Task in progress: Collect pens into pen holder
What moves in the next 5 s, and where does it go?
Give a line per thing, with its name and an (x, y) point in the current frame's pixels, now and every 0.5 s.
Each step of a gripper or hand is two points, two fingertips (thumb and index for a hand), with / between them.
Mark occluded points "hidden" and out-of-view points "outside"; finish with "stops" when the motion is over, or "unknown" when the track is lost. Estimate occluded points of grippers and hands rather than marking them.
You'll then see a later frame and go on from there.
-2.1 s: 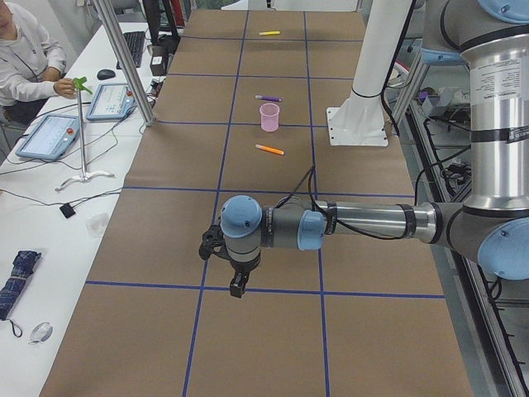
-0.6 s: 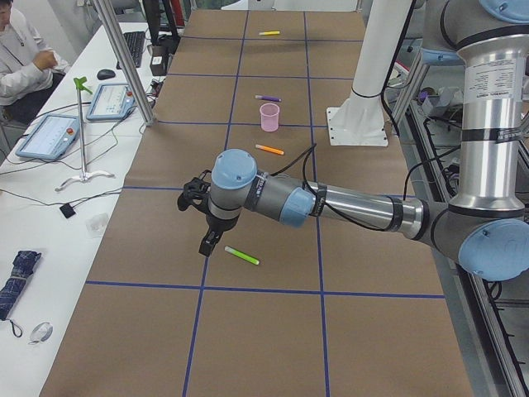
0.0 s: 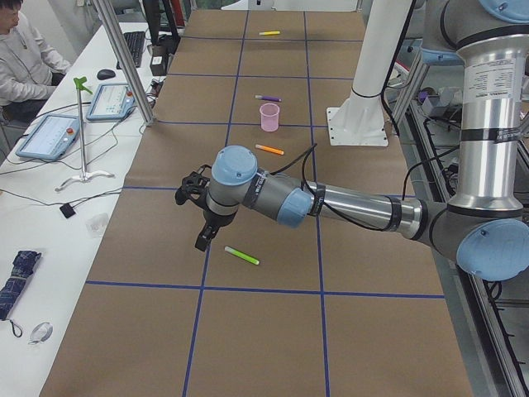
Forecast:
yellow pen: (269, 33) (269, 33) (269, 33) (269, 33) (269, 33) (269, 33) (262, 32) (254, 32) (246, 40) (237, 50) (246, 67)
human hand on the left: outside outside outside (51, 86)/(49, 94) (47, 82)/(48, 88) (43, 78)/(47, 82) outside outside outside (36, 84)/(38, 95) (37, 86)/(39, 96)
human hand on the right: outside outside outside (46, 87)/(44, 94) (41, 83)/(37, 89) (35, 80)/(31, 84) outside outside outside (45, 85)/(44, 95) (46, 87)/(44, 97)
robot's left gripper: (203, 246)/(219, 221) (202, 245)/(219, 221) (202, 245)/(218, 220) (202, 244)/(218, 219) (202, 245)/(218, 220) (202, 245)/(218, 220) (202, 244)/(218, 219) (201, 243)/(218, 218) (206, 225)/(225, 203) (214, 214)/(233, 194) (215, 213)/(234, 193)
robot's right gripper: (258, 7)/outside (260, 21)/(258, 15) (264, 31)/(262, 24) (265, 33)/(263, 28) (266, 34)/(265, 30) (266, 35)/(266, 32) (263, 35)/(263, 34) (251, 32)/(250, 31) (239, 35)/(237, 34) (234, 48)/(232, 48) (244, 75)/(242, 74)

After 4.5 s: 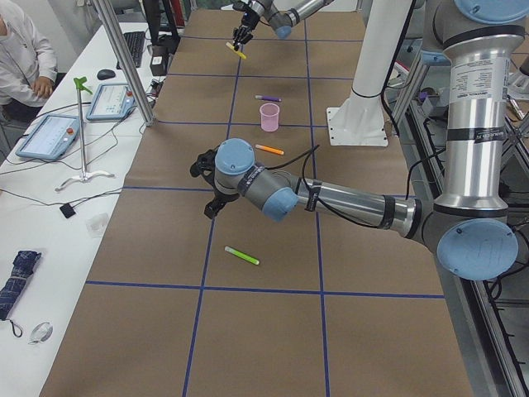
yellow pen: (236, 50) (247, 69) (257, 87) (266, 104) (269, 114) stops
robot's left gripper: (214, 213)/(233, 194) (215, 213)/(234, 193) (215, 215)/(234, 196) (215, 216)/(234, 196) (215, 217)/(234, 197) (217, 223)/(235, 203) (216, 243)/(233, 223) (216, 255)/(231, 236) (221, 259)/(234, 240) (226, 257)/(236, 243) (232, 259)/(239, 249)
robot's right gripper: (234, 50)/(232, 49) (245, 77)/(243, 76) (257, 90)/(255, 89) (265, 97)/(260, 93) (267, 92)/(256, 85) (244, 75)/(236, 69) (233, 54)/(230, 47) (233, 37)/(232, 29) (235, 29)/(233, 22) stops

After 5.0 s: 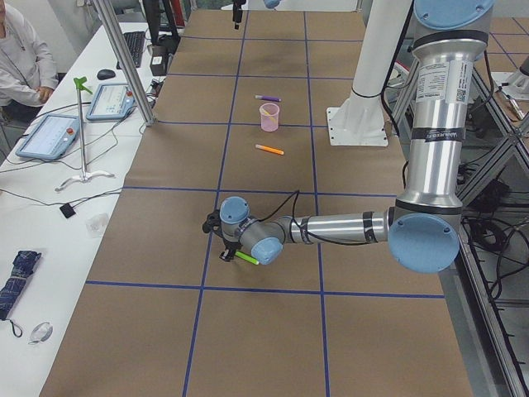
green pen: (242, 256) (239, 247) (236, 239) (235, 234) hidden hidden hidden hidden hidden hidden (269, 117)
robot's left gripper: (232, 258)/(239, 249) (235, 258)/(240, 251) (235, 253)/(238, 250) (225, 211)/(228, 209) (227, 149)/(230, 147) (246, 110)/(249, 108) (265, 97)/(268, 95) (267, 94)/(270, 92) (264, 95)/(268, 93) (256, 101)/(271, 91) (254, 100)/(270, 89)

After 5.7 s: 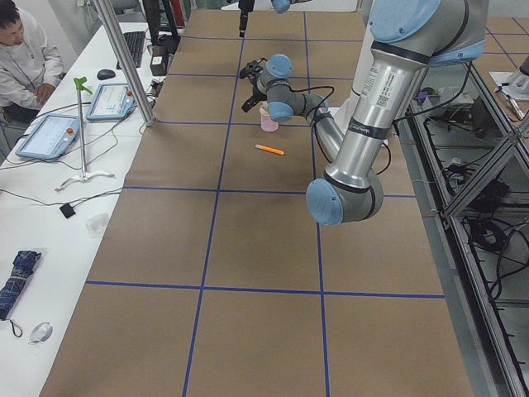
human hand on the left: (39, 89)/(38, 99) (52, 69)/(54, 77) (66, 48)/(70, 54) (75, 45)/(80, 51) (78, 47)/(82, 53) (77, 49)/(81, 53) stops
human hand on the right: (45, 89)/(42, 100) (31, 69)/(25, 78) (16, 49)/(8, 56) (20, 53)/(12, 59) (27, 63)/(23, 71) (32, 68)/(30, 79) (36, 71)/(35, 82) (40, 74)/(40, 86) stops
robot's left gripper: (246, 110)/(261, 98) (239, 125)/(252, 110) (239, 126)/(251, 111) (239, 123)/(252, 108) (240, 121)/(253, 106) (239, 120)/(252, 105) (239, 120)/(252, 105) (239, 120)/(252, 106) (239, 121)/(252, 107) (241, 127)/(254, 112) (241, 131)/(254, 117)
robot's right gripper: (240, 37)/(240, 30) (249, 53)/(249, 46) (255, 73)/(256, 65) (258, 88)/(262, 79) (261, 95)/(265, 86) (266, 100)/(268, 93) (267, 101)/(268, 96) (267, 100)/(268, 98) (260, 95)/(261, 93) (249, 85)/(249, 83) (252, 90)/(252, 88)

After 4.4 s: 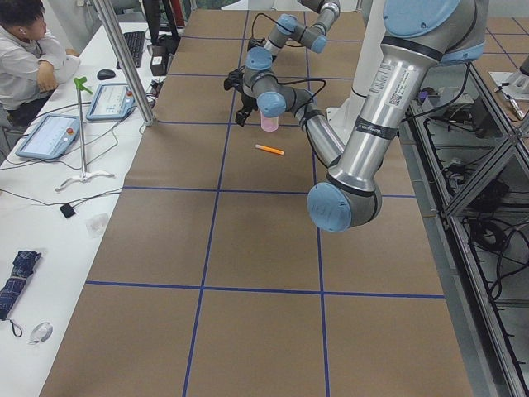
robot's left gripper: (241, 125)/(254, 111) (241, 130)/(254, 116) (241, 133)/(253, 119) (241, 133)/(253, 119) (241, 132)/(253, 118) (242, 133)/(254, 119) (248, 139)/(258, 124) (260, 148)/(267, 134) (266, 148)/(270, 140) (264, 150)/(268, 144) (264, 151)/(267, 146)
robot's right gripper: (250, 85)/(250, 84) (251, 88)/(251, 86) (254, 98)/(254, 96) (259, 104)/(258, 100) (262, 105)/(260, 94) (254, 100)/(252, 90) (238, 85)/(239, 76) (226, 53)/(227, 45) (226, 33)/(224, 25) (228, 28)/(225, 20) (229, 27)/(226, 19)

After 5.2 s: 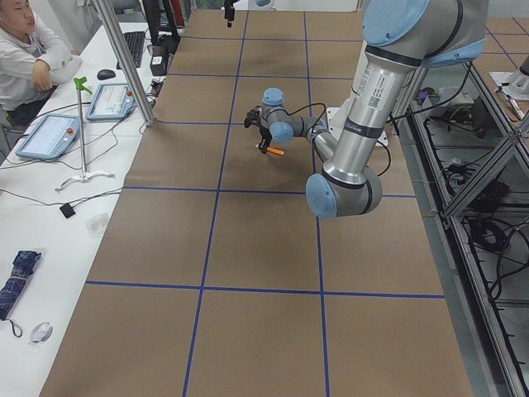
orange pen: (269, 150) (267, 137) (264, 123) hidden hidden hidden hidden hidden hidden hidden hidden
robot's left gripper: (264, 152)/(267, 147) (264, 151)/(266, 148) (258, 125)/(260, 122) (256, 91)/(259, 88) (256, 86)/(259, 84) (259, 90)/(262, 88) (263, 94)/(266, 93) (270, 95)/(273, 94) (270, 94)/(273, 92) (268, 96)/(275, 92) (263, 98)/(280, 89)

